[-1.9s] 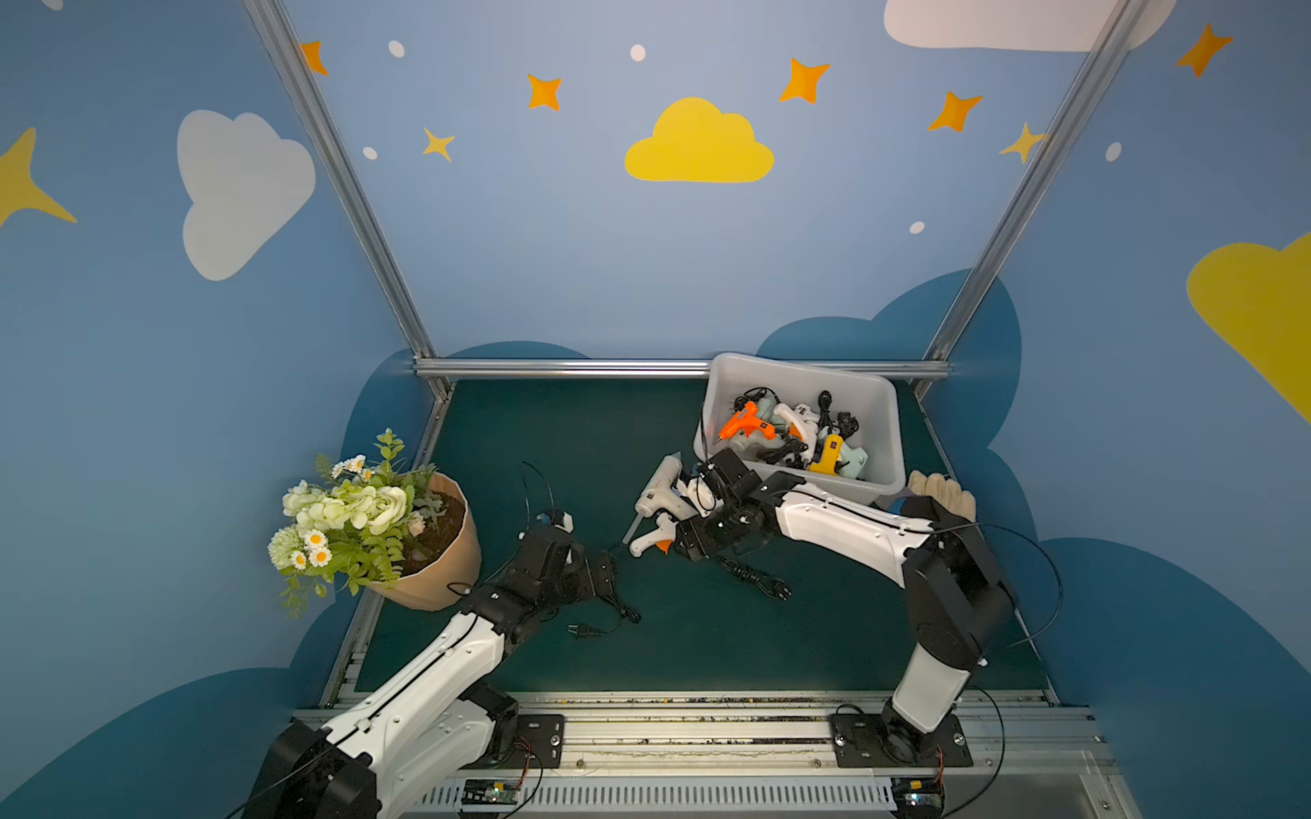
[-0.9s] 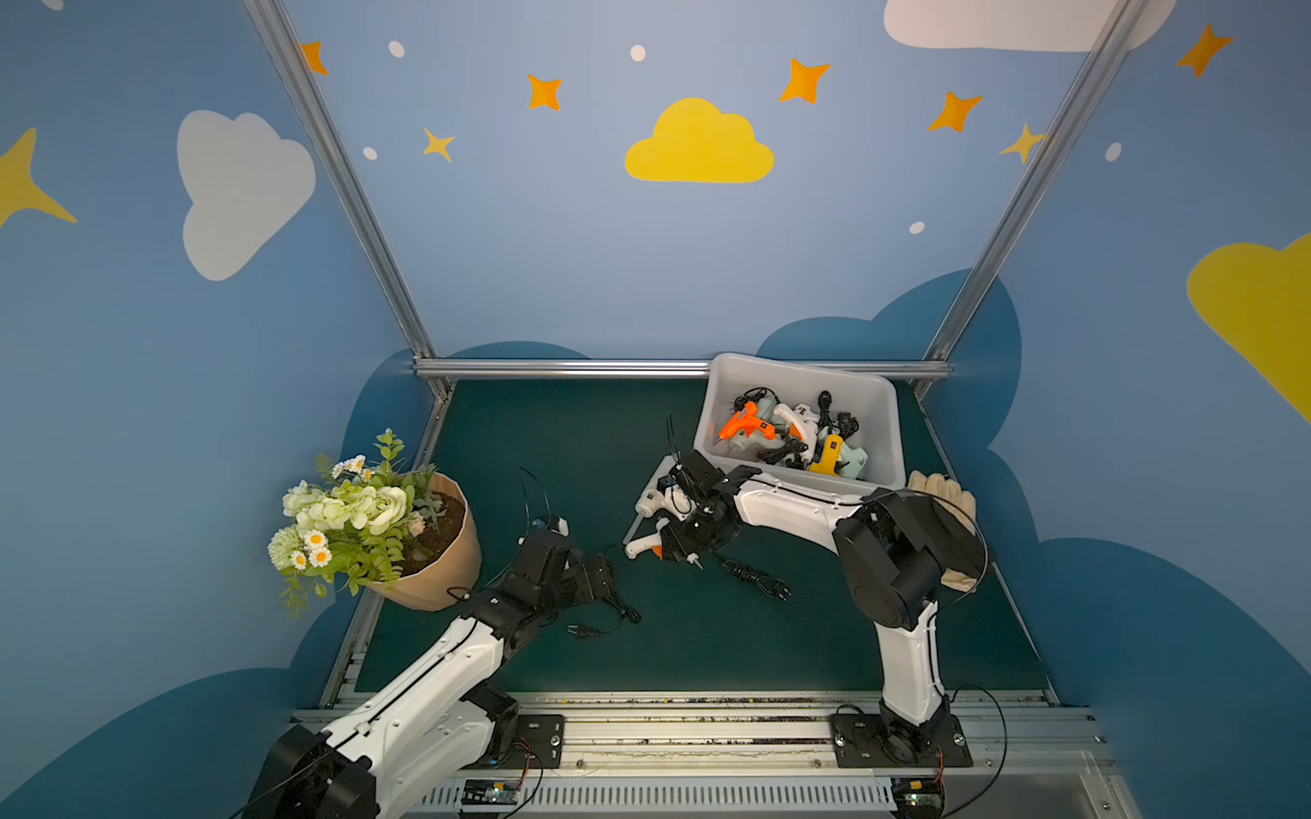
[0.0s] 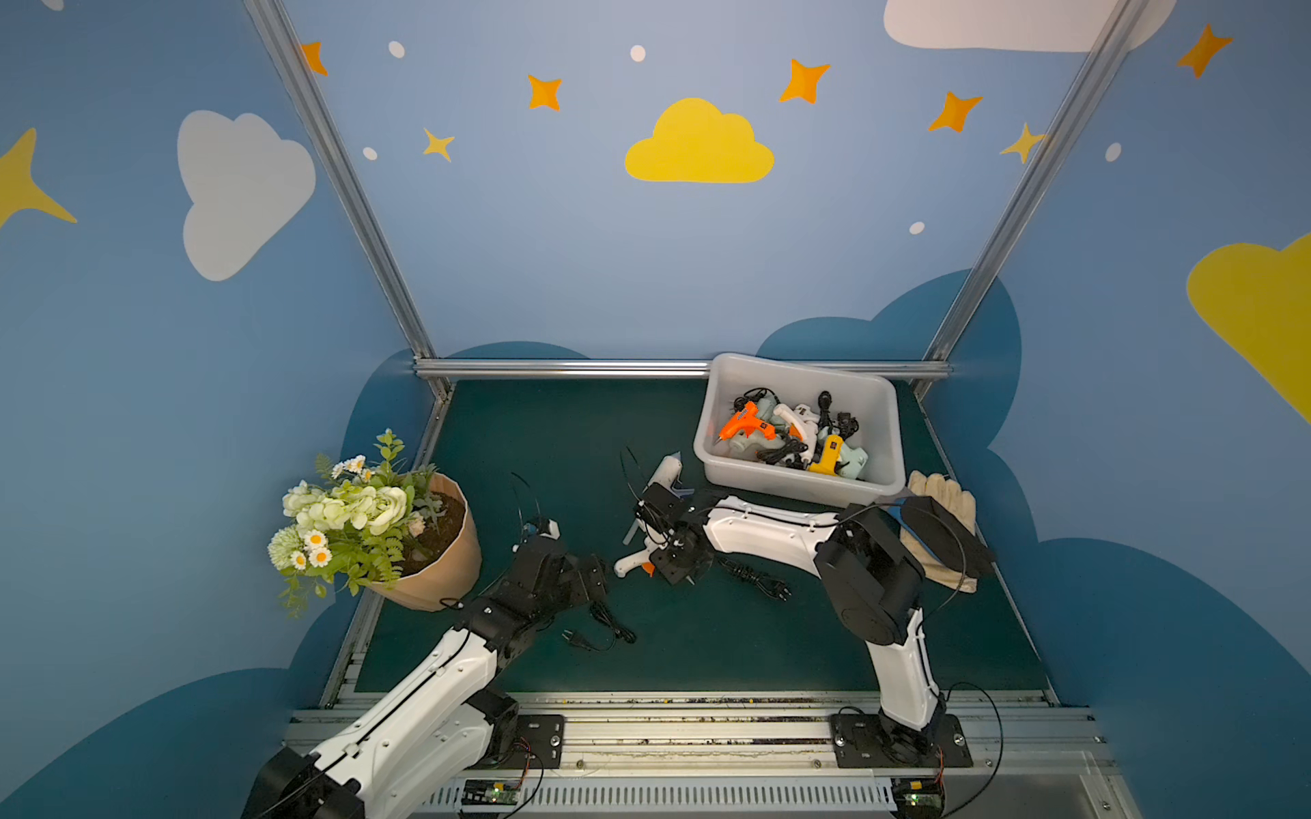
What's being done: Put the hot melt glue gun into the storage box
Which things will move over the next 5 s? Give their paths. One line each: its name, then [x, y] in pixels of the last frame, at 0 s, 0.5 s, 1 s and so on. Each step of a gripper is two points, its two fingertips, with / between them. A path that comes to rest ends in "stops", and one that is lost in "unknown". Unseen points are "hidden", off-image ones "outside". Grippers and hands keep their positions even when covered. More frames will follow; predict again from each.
small white glue gun with orange trigger: [645, 559] [643, 565] [651, 513] [720, 426] [819, 360] [864, 382] [853, 400] [846, 416] [854, 437] stops
left gripper: [606, 565]/[606, 594] [594, 561]/[598, 590] [586, 561]/[590, 592] [584, 561]/[590, 592] [590, 563]/[596, 592] [592, 565]/[598, 593] [594, 565]/[600, 594] [601, 560]/[603, 590] [625, 535]/[624, 564] [661, 502]/[654, 527] [668, 496]/[657, 519]
right gripper: [653, 557]/[672, 581] [649, 563]/[670, 588] [659, 515]/[678, 545] [732, 435]/[739, 464] [825, 382]/[822, 411] [865, 394]/[863, 418] [859, 405]/[859, 426] [853, 416]/[851, 436] [834, 423]/[832, 451] [809, 441]/[807, 472] [808, 443]/[805, 474]

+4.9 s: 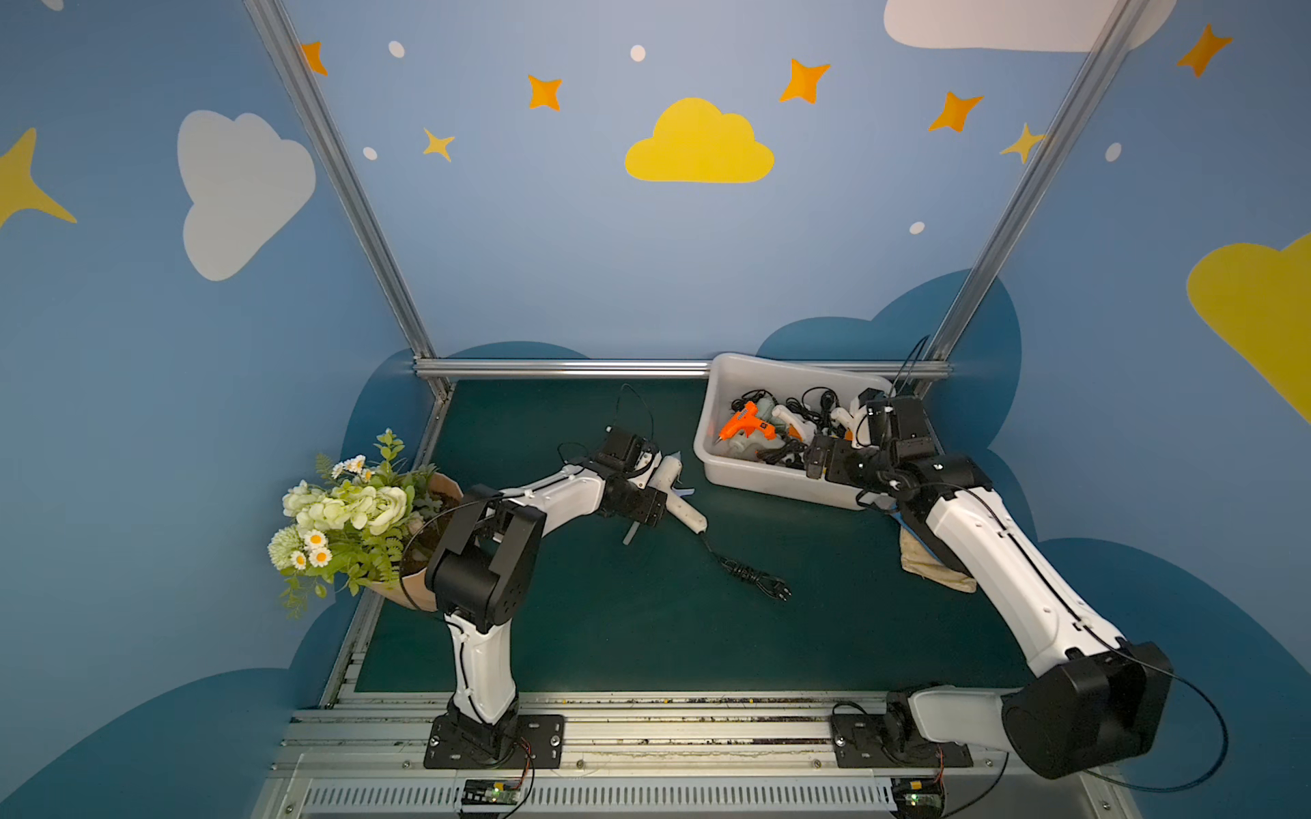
large white glue gun: [666, 498] [668, 491] [651, 498] [658, 465] [692, 442] [726, 418] [791, 351] [839, 320] [819, 366] [822, 392] [825, 407]
left gripper: [668, 498]/[658, 520] [668, 491]/[655, 514] [645, 504]/[633, 530] [643, 487]/[629, 516] [653, 476]/[636, 509] [664, 465]/[644, 501] [657, 473]/[638, 511] [649, 487]/[631, 524] [648, 493]/[629, 529] [642, 493]/[626, 532] [636, 497]/[623, 536]
right gripper: [811, 442]/[807, 473] [797, 448]/[797, 479] [744, 471]/[746, 493] [696, 495]/[699, 512] [714, 469]/[719, 486] [732, 442]/[739, 460] [780, 375]/[788, 394] [818, 344]/[825, 361] [799, 387]/[807, 402] [806, 409]/[813, 422] [812, 419]/[819, 436]

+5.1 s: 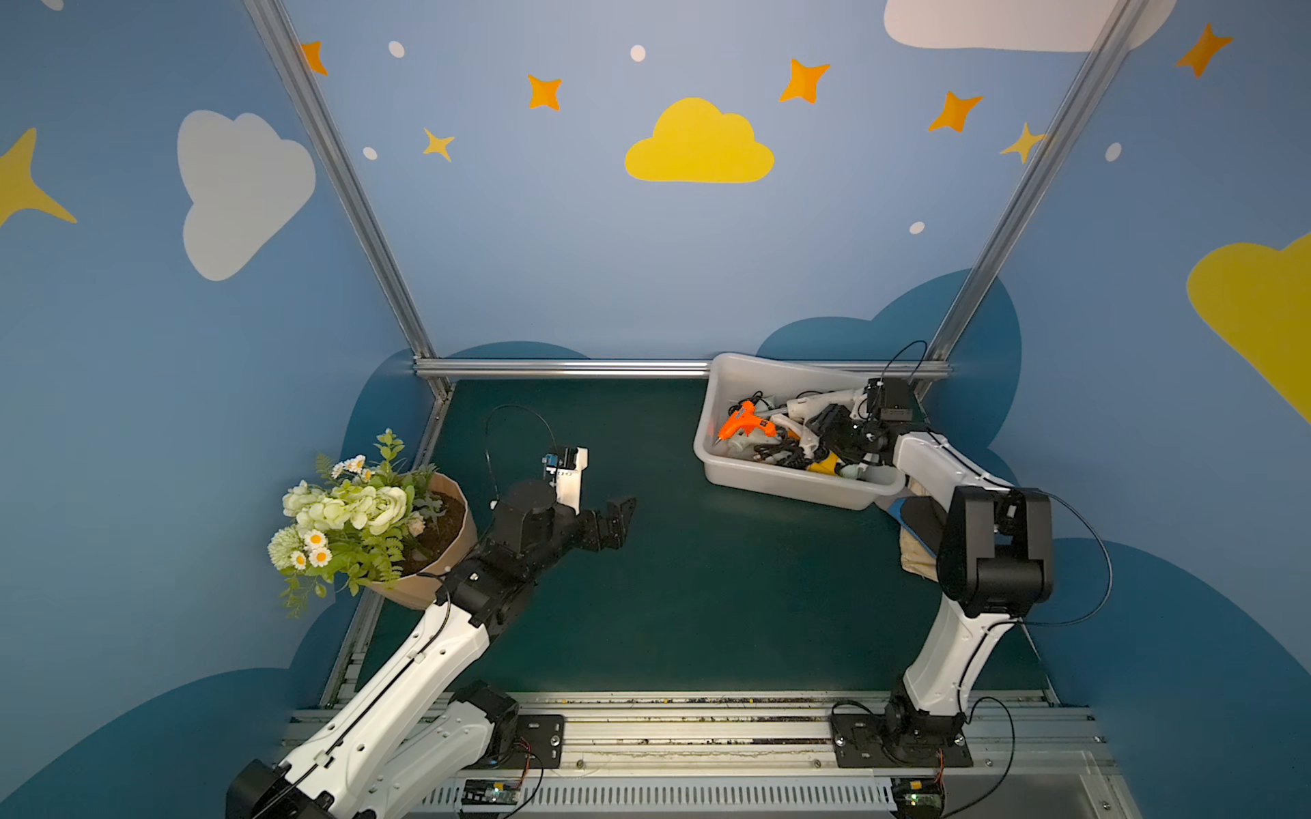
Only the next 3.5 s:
left gripper: [635, 498]/[623, 536] [619, 512]/[610, 551] [593, 536]/[591, 577] [574, 532]/[574, 567] [566, 525]/[566, 556] [569, 514]/[567, 545] [565, 507]/[564, 537] [561, 502]/[561, 532]
right gripper: [813, 420]/[819, 438] [840, 422]/[840, 448] [848, 482]/[838, 513] [852, 502]/[844, 532] [858, 498]/[849, 526] [846, 499]/[840, 530] [837, 501]/[834, 531] [830, 502]/[830, 532]

